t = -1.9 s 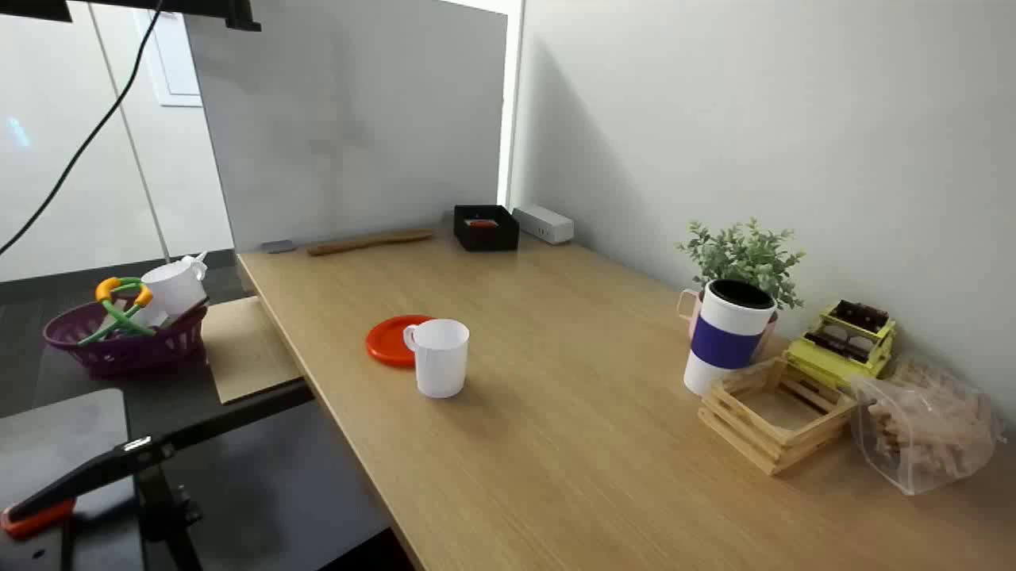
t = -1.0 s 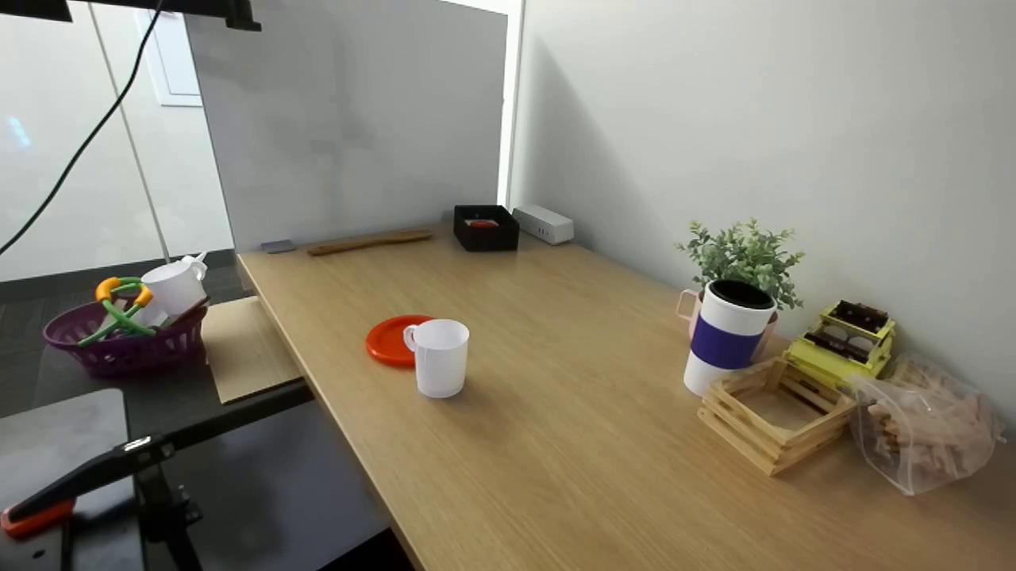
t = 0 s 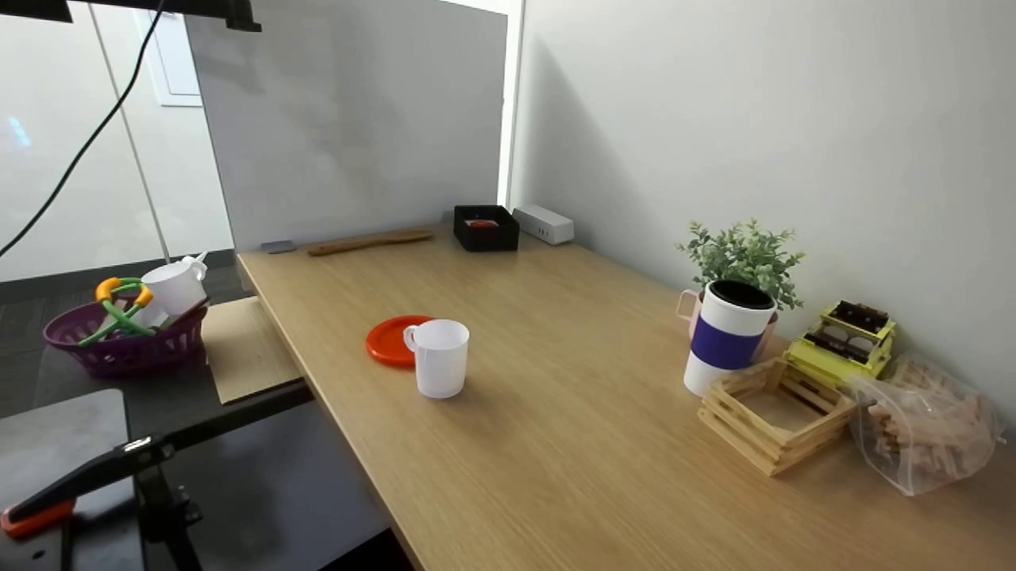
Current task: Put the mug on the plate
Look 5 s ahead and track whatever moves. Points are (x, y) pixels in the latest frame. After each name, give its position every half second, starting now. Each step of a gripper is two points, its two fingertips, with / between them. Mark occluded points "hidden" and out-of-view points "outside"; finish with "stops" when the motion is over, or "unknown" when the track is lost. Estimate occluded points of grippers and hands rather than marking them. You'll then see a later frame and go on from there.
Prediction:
gripper: outside (622, 10)/(507, 2) (611, 104)/(509, 79) (590, 171)/(500, 141) (603, 185)/(513, 159) (614, 208)/(532, 188) (579, 256)/(509, 238) (551, 267)/(483, 247) (546, 275)/(480, 255) (517, 296)/(455, 274) (513, 300)/(452, 279)

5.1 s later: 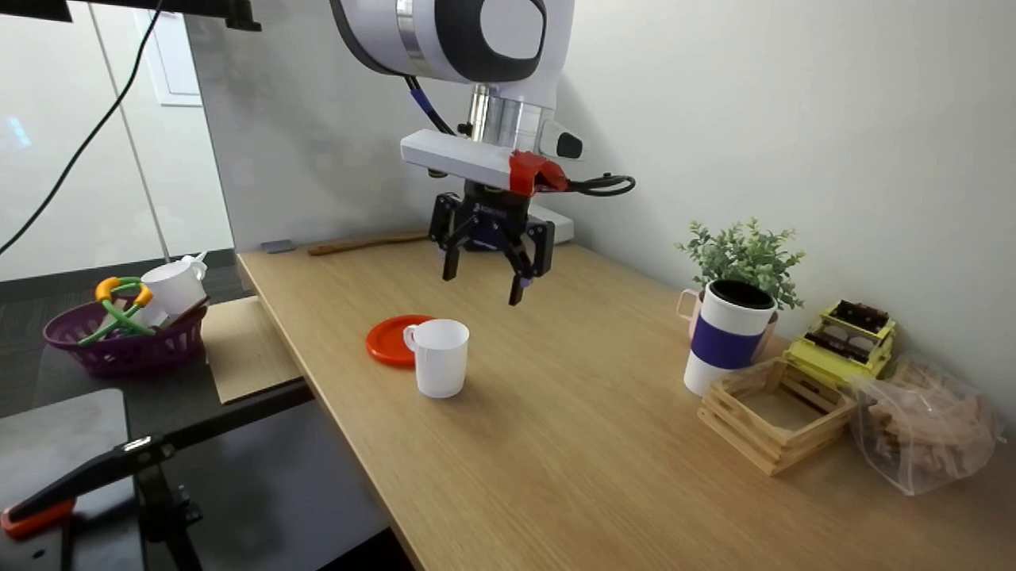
white mug: (440, 357) (440, 357) (440, 357) (440, 357) (440, 357) (440, 357) (439, 354) (439, 347) (436, 337) (431, 327) (426, 319)
gripper: (513, 301)/(452, 280) (508, 315)/(450, 292) (516, 326)/(459, 304) (515, 326)/(458, 304) (497, 351)/(445, 323) (484, 363)/(437, 334) (468, 360)/(448, 347) (462, 350)/(461, 349) (458, 338)/(457, 337) (449, 321)/(448, 320) (446, 318)/(445, 317)

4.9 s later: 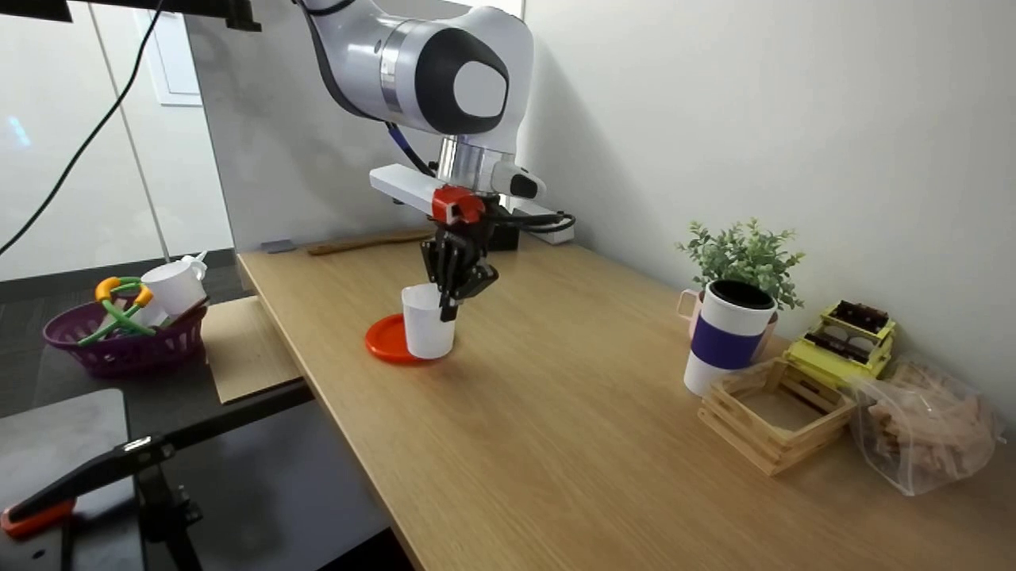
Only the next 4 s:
white mug: (429, 320) (418, 316) (400, 308) (400, 303) (401, 308) stops
gripper: (447, 318)/(447, 318) (440, 314)/(439, 314) (425, 305)/(424, 304) (427, 297)/(426, 297) (427, 309)/(426, 309) (435, 314)/(413, 304) (453, 311)/(408, 291) (445, 308)/(397, 288) (424, 307)/(377, 290)

